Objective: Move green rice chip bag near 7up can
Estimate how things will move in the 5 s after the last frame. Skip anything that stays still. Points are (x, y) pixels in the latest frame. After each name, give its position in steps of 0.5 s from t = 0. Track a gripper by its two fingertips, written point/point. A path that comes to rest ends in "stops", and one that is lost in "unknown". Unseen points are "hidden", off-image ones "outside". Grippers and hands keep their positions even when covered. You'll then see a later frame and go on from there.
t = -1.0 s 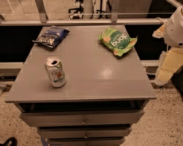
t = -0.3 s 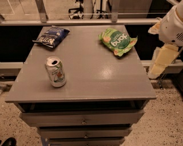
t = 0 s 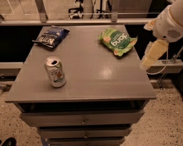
green rice chip bag: (118, 42) (118, 42) (118, 42) (118, 42) (118, 42) (117, 42) (115, 42) (112, 41) (109, 42) (101, 51) (93, 59)
robot gripper: (143, 68)/(142, 62) (132, 61)/(133, 55) (122, 54)/(124, 49) (113, 49)/(115, 43) (108, 47)/(111, 40) (108, 45)/(110, 41) (109, 42)/(110, 40) (108, 40)/(109, 38) (105, 41)/(106, 39) (97, 49)/(98, 47) (90, 57)/(89, 55)

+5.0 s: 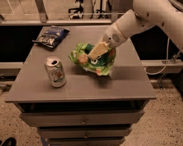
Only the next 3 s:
green rice chip bag: (93, 59) (88, 63) (86, 65) (86, 66) stops
robot gripper: (90, 57)/(89, 55) (85, 61)/(85, 59) (83, 63)/(82, 61) (81, 65)/(81, 61) (79, 68)/(82, 60) (84, 66)/(85, 58) (91, 62)/(92, 54)

